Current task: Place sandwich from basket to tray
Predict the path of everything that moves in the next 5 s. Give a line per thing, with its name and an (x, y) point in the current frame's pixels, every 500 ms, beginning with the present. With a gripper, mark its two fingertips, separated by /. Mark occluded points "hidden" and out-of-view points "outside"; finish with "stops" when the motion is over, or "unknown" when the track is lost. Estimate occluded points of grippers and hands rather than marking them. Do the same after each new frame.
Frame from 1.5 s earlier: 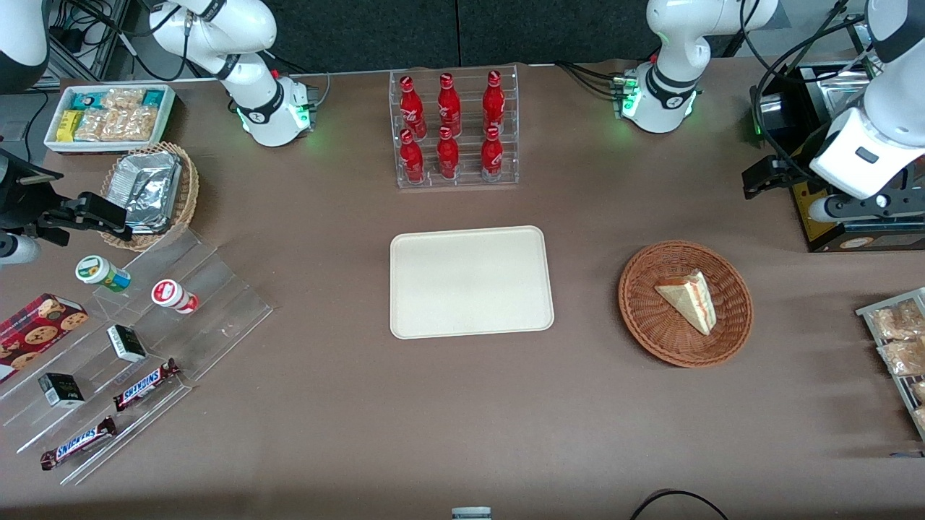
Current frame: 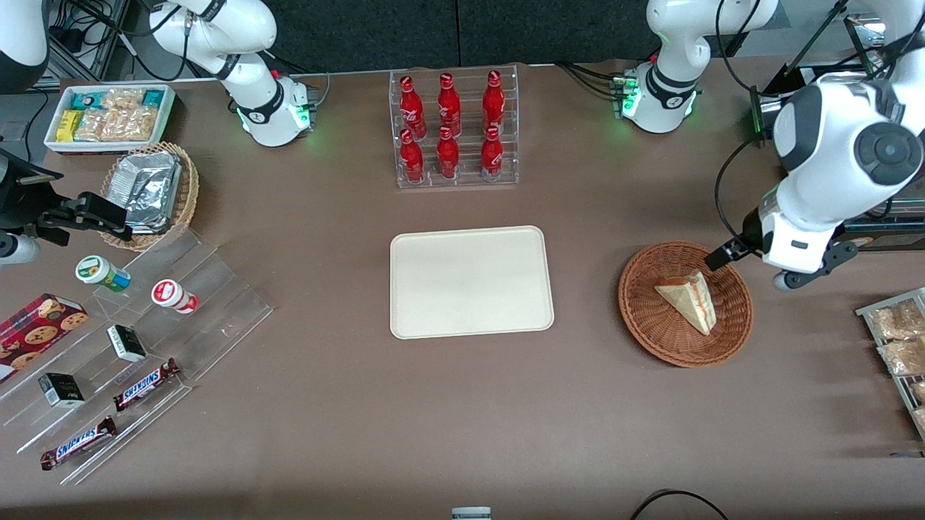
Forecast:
triangular sandwich: (689, 299) (689, 299) (689, 299) (689, 299) (689, 299) (691, 300) (680, 297) (668, 292) (616, 283) (543, 271) (494, 269)
gripper: (711, 266)/(750, 244) (698, 288)/(731, 265) (694, 296)/(723, 270) (692, 298)/(721, 272) (687, 298)/(715, 272) (684, 296)/(706, 275) (689, 290)/(697, 281) (680, 280)/(686, 276) (610, 260)/(617, 257) (539, 249)/(546, 248) (496, 247)/(502, 247)

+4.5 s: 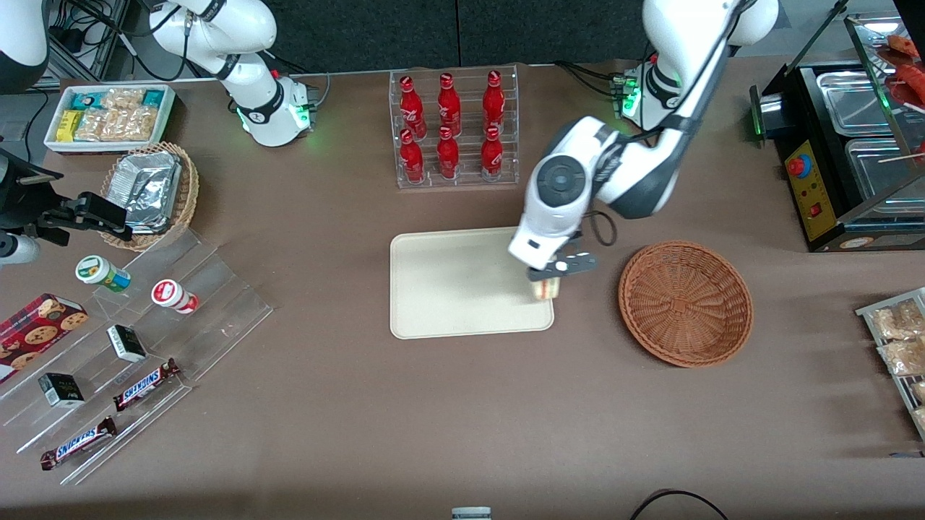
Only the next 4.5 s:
triangular sandwich: (545, 272) (496, 269) (475, 269) stops
gripper: (541, 250)/(547, 248) (497, 247)/(503, 247) (476, 250)/(482, 250) (479, 260)/(485, 259) (479, 261)/(487, 260) (464, 262)/(497, 259) (461, 261)/(499, 257) (465, 257)/(506, 251) (557, 271)/(604, 257) (640, 267)/(691, 256)

